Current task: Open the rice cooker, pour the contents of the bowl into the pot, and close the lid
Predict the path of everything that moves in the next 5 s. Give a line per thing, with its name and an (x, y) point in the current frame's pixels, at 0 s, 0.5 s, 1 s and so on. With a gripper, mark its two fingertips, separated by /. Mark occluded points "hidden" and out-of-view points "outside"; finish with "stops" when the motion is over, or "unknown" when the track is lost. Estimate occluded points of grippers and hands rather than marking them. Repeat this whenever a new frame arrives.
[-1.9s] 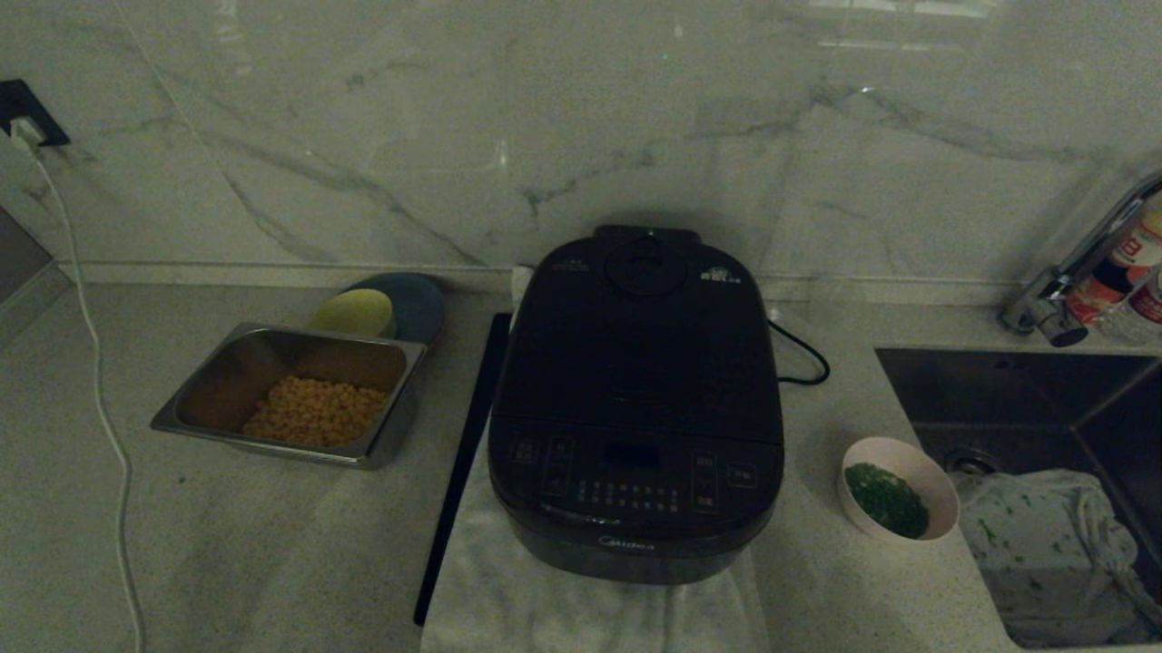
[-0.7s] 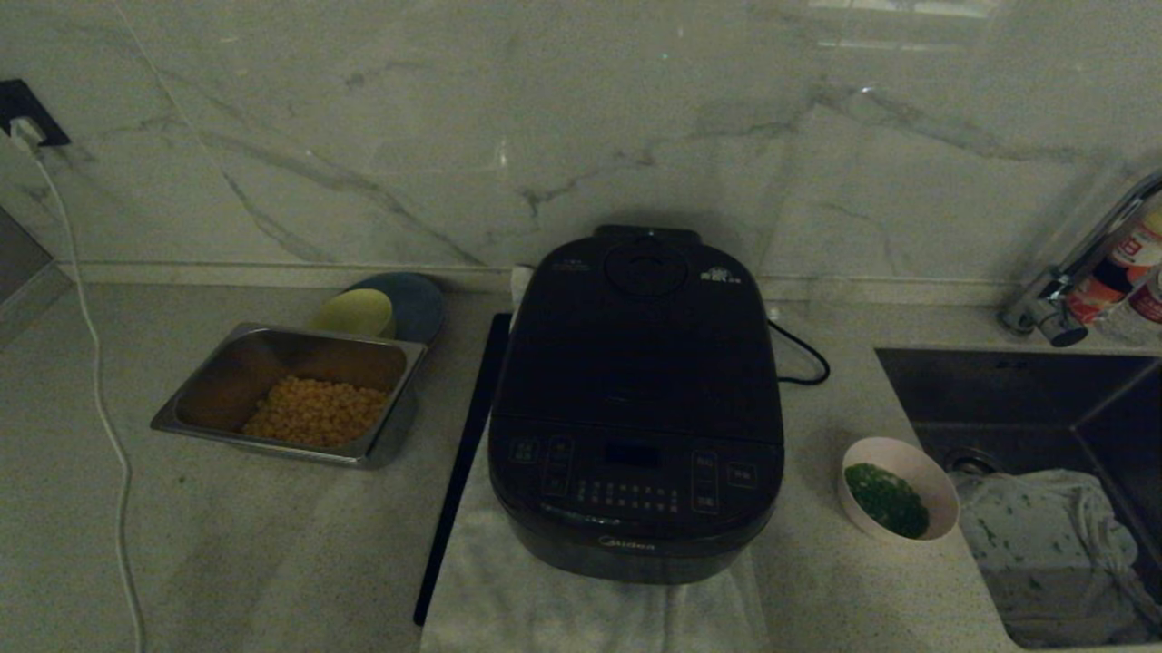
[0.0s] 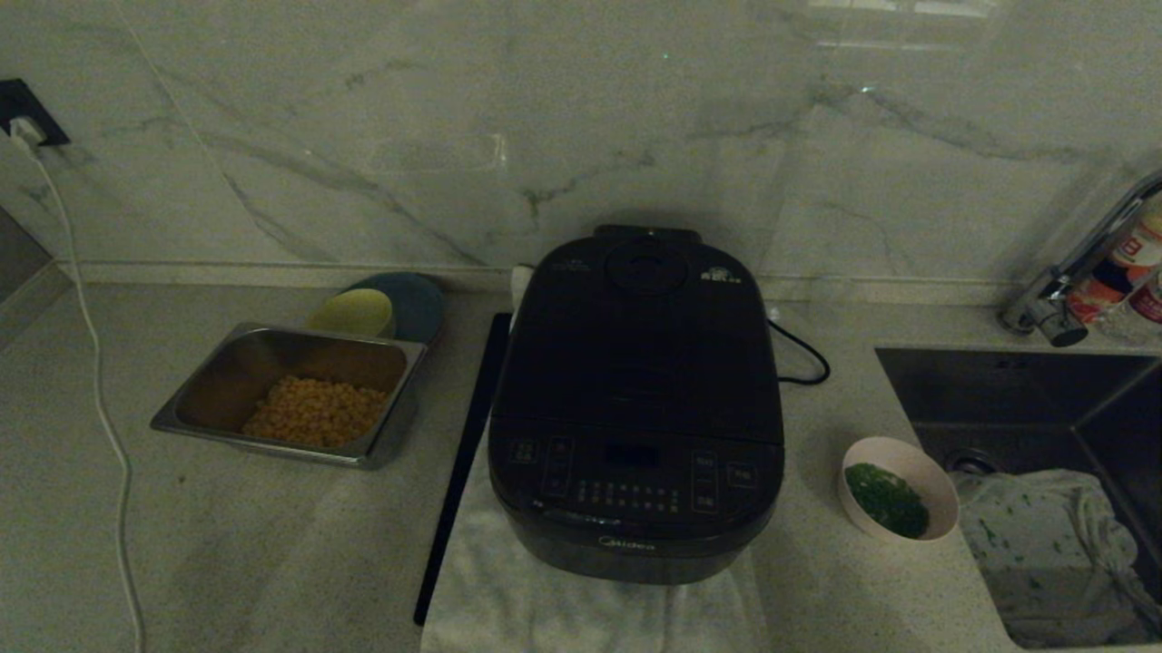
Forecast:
left gripper: outside (369, 245)/(369, 256) (475, 319)/(475, 329) (561, 376)/(561, 385) (594, 387)/(594, 396) (618, 394)/(618, 403) (627, 392)/(627, 401) (631, 389)/(631, 398) (634, 388)/(634, 397) (634, 394)/(634, 403) (624, 386)/(624, 395)

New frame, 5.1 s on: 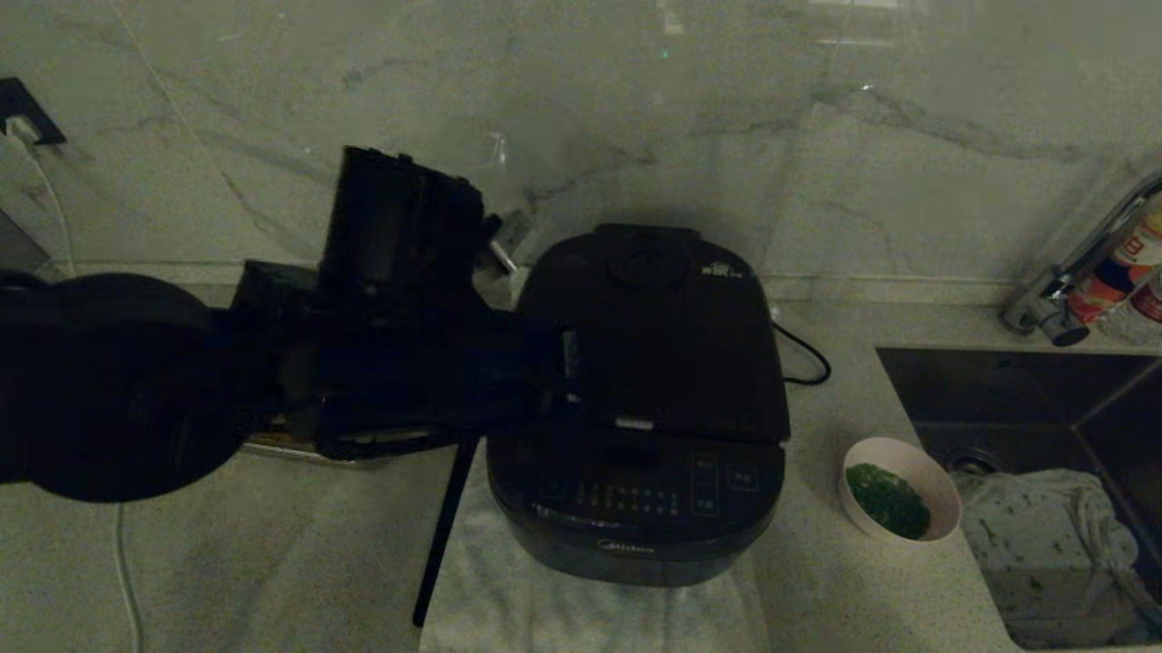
black rice cooker lid: (645, 334) (658, 259) (666, 138) (666, 138) (666, 138) (667, 133) (669, 122) (670, 112) stops
left gripper: (621, 383)/(621, 392) (567, 234)/(567, 243) (441, 69)/(443, 82) (535, 264)/(535, 275) (596, 237)/(596, 246) (632, 181)/(632, 190) (647, 158)/(648, 167) (661, 138)/(663, 148) (668, 176)/(670, 185) (661, 184)/(663, 194) (604, 202)/(604, 212)

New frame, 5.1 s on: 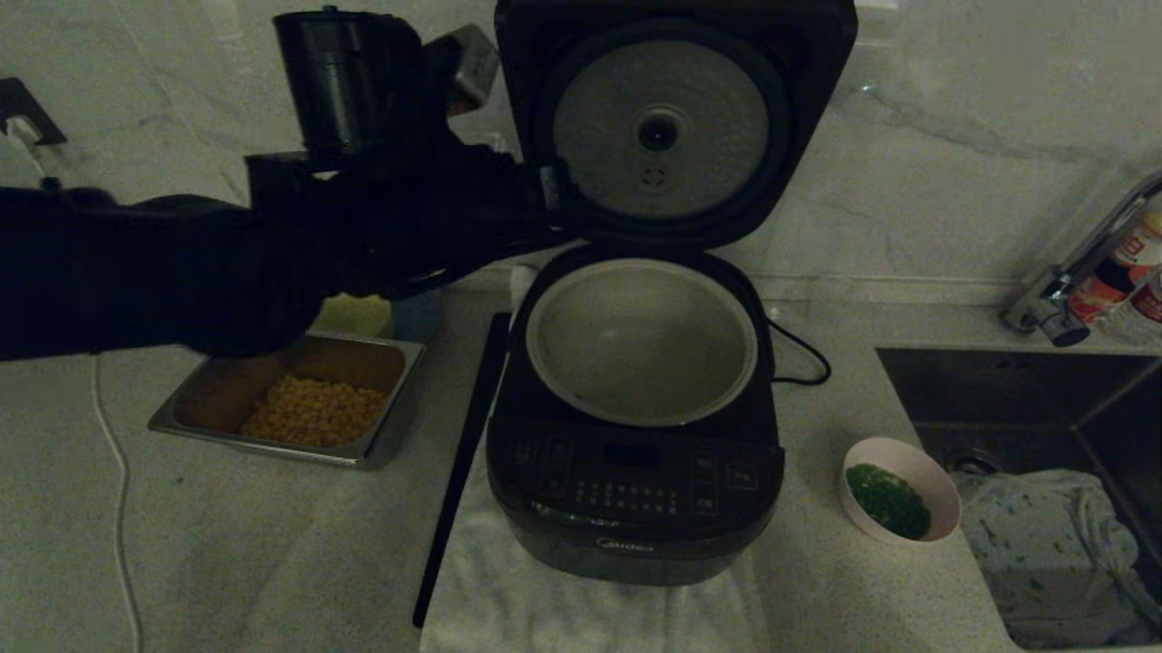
left gripper: (596, 205)/(596, 214) (357, 287)/(358, 296) outside outside outside outside outside outside outside outside outside

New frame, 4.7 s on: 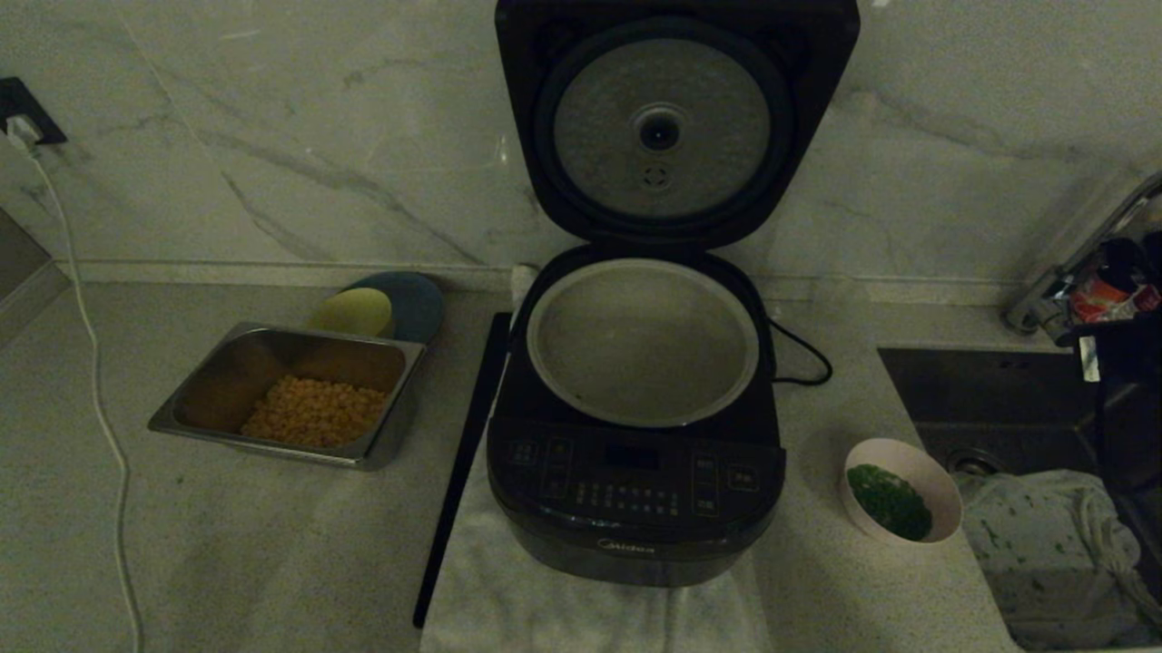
right gripper: (1057, 336)/(1057, 345) (1050, 329)/(1050, 338) (1043, 322)/(1043, 331) (1033, 318)/(1033, 327) (1023, 315)/(1023, 324) (1020, 314)/(1020, 323) (1035, 317)/(1035, 326) (1039, 325)/(1039, 334) (1042, 317)/(1042, 326) (1003, 322)/(1003, 331) (993, 444)/(994, 453)

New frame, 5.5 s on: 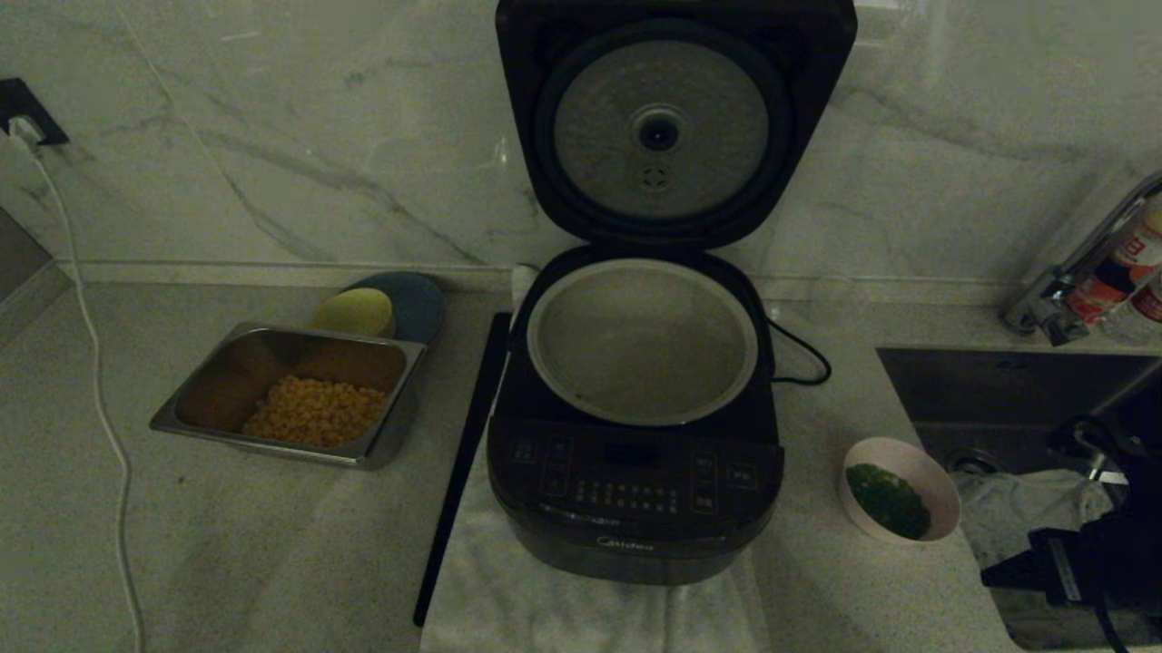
pink bowl of chopped greens: (899, 492) (899, 492) (899, 492) (899, 492) (899, 492) (896, 490) (906, 495) (934, 486) (968, 470) (1040, 468) (1127, 471)
right gripper: (982, 573)/(984, 582) (952, 561)/(965, 567) (930, 528)/(947, 545) (913, 508)/(935, 532) (905, 509)/(928, 533) (898, 511)/(920, 532) (916, 517)/(927, 530) (951, 509)/(958, 520) (990, 495)/(997, 506) outside outside

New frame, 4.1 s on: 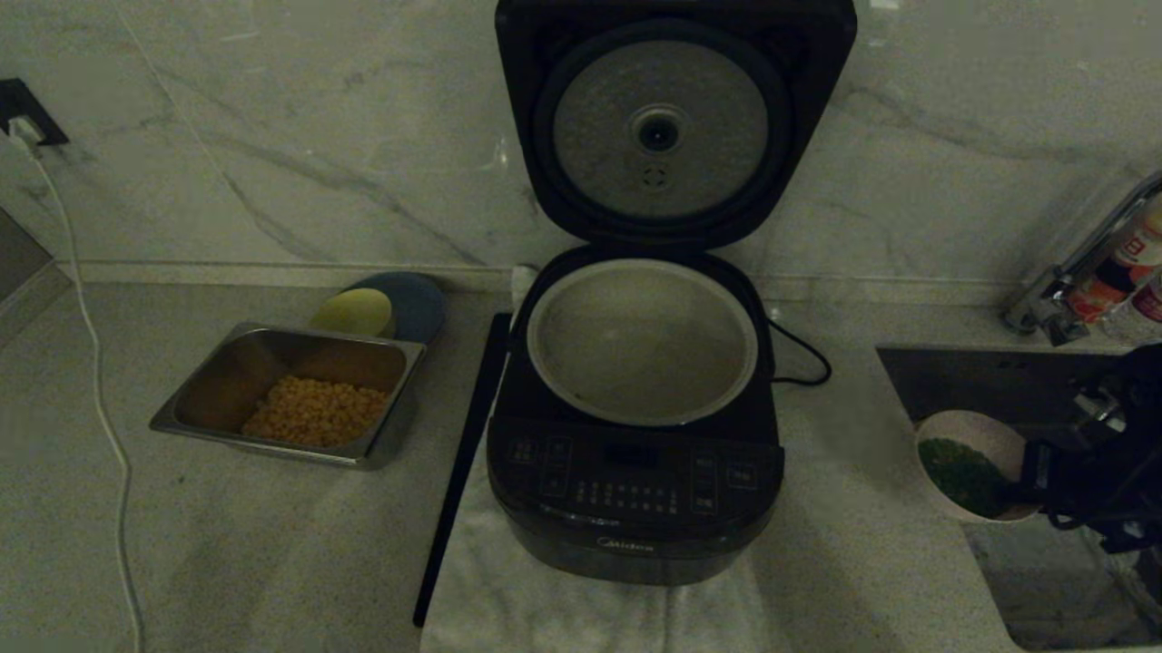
pink bowl of chopped greens: (977, 466) (1064, 469) (1151, 471) (1160, 475) (1160, 471) (1156, 457) (1150, 455) (1152, 448) (1085, 417) (1000, 382) (915, 346)
right gripper: (1000, 492)/(1008, 502) outside outside outside outside outside outside outside outside outside (941, 352)/(948, 363)

